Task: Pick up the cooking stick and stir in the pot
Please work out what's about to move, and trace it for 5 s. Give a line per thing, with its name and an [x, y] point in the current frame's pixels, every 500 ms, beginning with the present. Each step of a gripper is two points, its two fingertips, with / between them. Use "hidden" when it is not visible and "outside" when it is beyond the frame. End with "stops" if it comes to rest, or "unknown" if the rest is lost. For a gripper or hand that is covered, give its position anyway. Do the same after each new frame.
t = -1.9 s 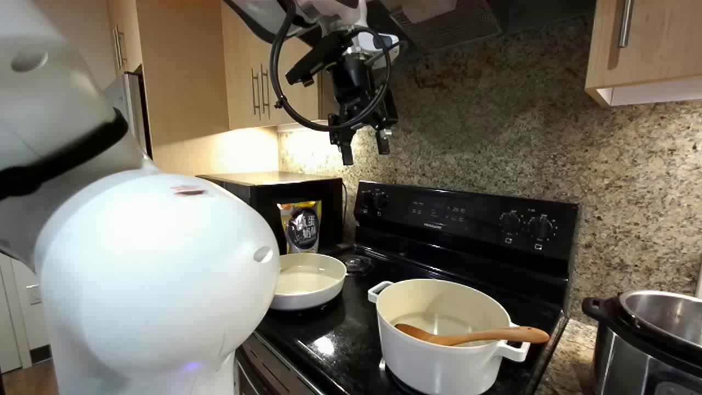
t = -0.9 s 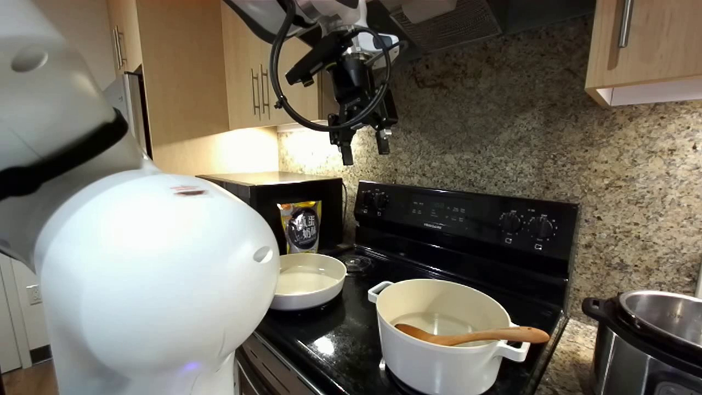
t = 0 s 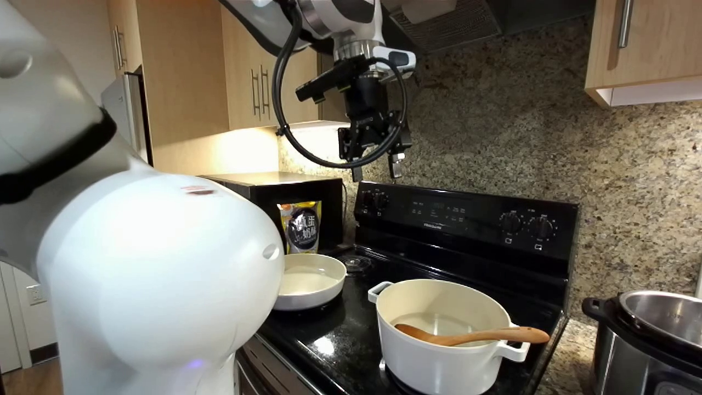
gripper: [396, 178]/[361, 182] [413, 213]/[373, 205] [432, 211]/[389, 201] [500, 216]/[446, 198] [546, 248]/[483, 220] [549, 249]/[485, 222] [576, 275]/[504, 242] [587, 326]/[512, 285] [584, 367]/[513, 319] [563, 360]/[503, 314] [571, 368]/[513, 320]

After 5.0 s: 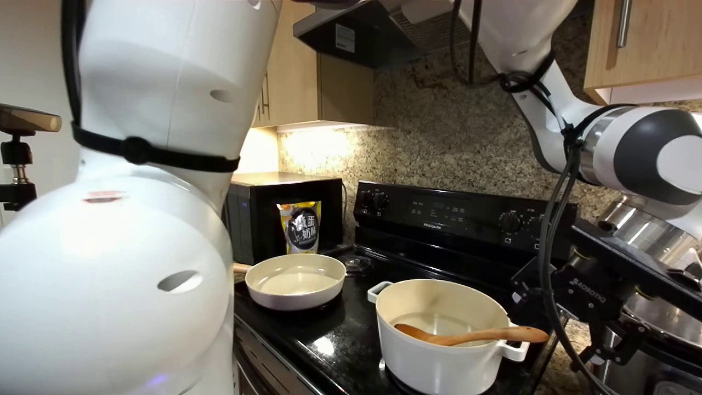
gripper: [571, 368]/[513, 320] [549, 358]/[498, 315] [544, 361]/[493, 318] [527, 370]/[487, 330] [524, 354]/[498, 329] [531, 356]/[491, 316] [525, 366]/[486, 325] [512, 358]/[495, 340] [504, 344]/[502, 343] [523, 351]/[497, 327] [546, 361]/[494, 314]

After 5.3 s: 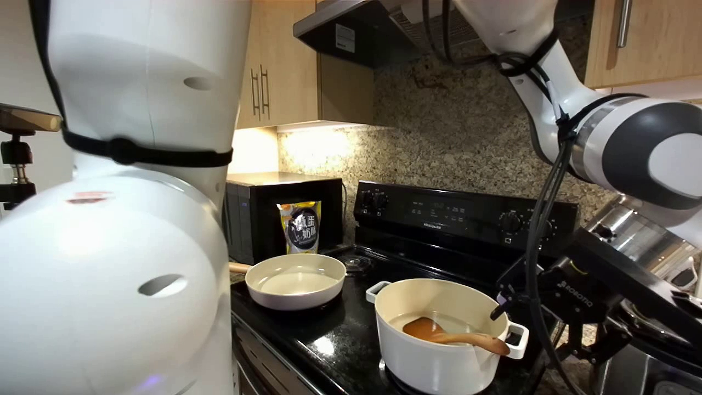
gripper: [547, 365]/[495, 319] [522, 358]/[497, 337] [520, 361]/[493, 340] [534, 366]/[481, 327] [525, 365]/[472, 325] [507, 371]/[476, 349] [492, 363]/[488, 360] [509, 368]/[482, 349] [529, 370]/[478, 333] [517, 365]/[488, 344] [509, 362]/[491, 349]

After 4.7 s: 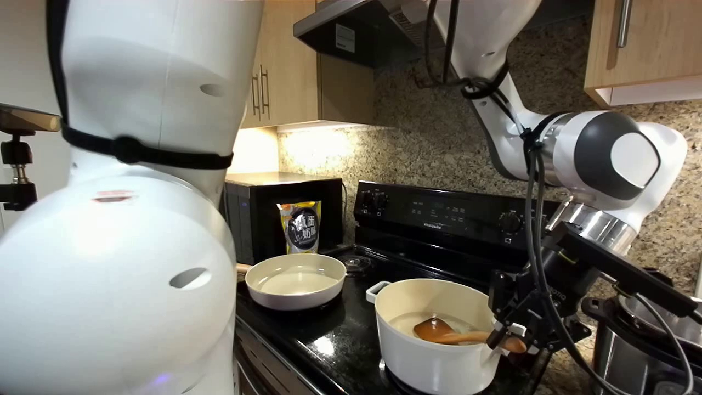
wooden spatula: [467, 336] [468, 336] [483, 335] [489, 328] [471, 319] [456, 312] [434, 323] [423, 330] stops
gripper: [511, 362]/[492, 348] [509, 363]/[491, 349] [525, 360]/[505, 346] [526, 332]/[503, 321] [481, 305]/[461, 297] [459, 293]/[441, 287] [451, 302]/[433, 296] [452, 306]/[436, 301] [456, 312]/[416, 301] [450, 299]/[397, 284] [443, 294]/[393, 280]

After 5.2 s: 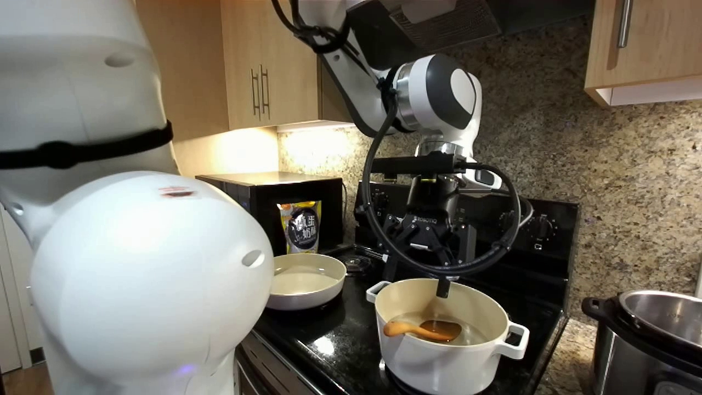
gripper: [441, 297]/[391, 282] [415, 313]/[371, 293] [410, 347]/[370, 320] [414, 353]/[376, 323] [407, 354]/[387, 335] [401, 349]/[389, 338] [397, 342]/[386, 333] [400, 324]/[389, 315] [406, 317]/[394, 309] [397, 323]/[384, 316] [391, 339]/[378, 331]

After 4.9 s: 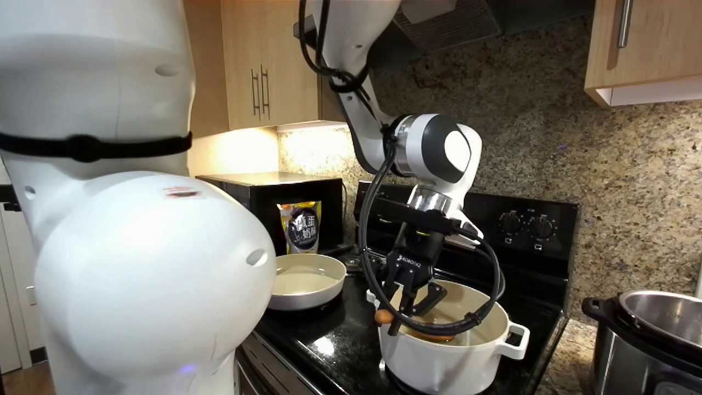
wooden spatula: [416, 327] [422, 329] [432, 321] [434, 316] [438, 321] [442, 317] [442, 313] [435, 312] [428, 316] stops
white two-handled pot: [443, 334] [443, 334] [443, 334] [443, 334] [443, 334] [443, 334] [449, 337] [457, 339] stops
gripper: [392, 335]/[379, 327] [395, 335]/[383, 325] [409, 315]/[399, 305] [407, 307]/[396, 297] [411, 313]/[401, 303] [414, 306]/[406, 294] [414, 297]/[406, 286] [402, 301]/[394, 290] [396, 311]/[386, 302] [394, 306]/[384, 297] [400, 295]/[391, 286]

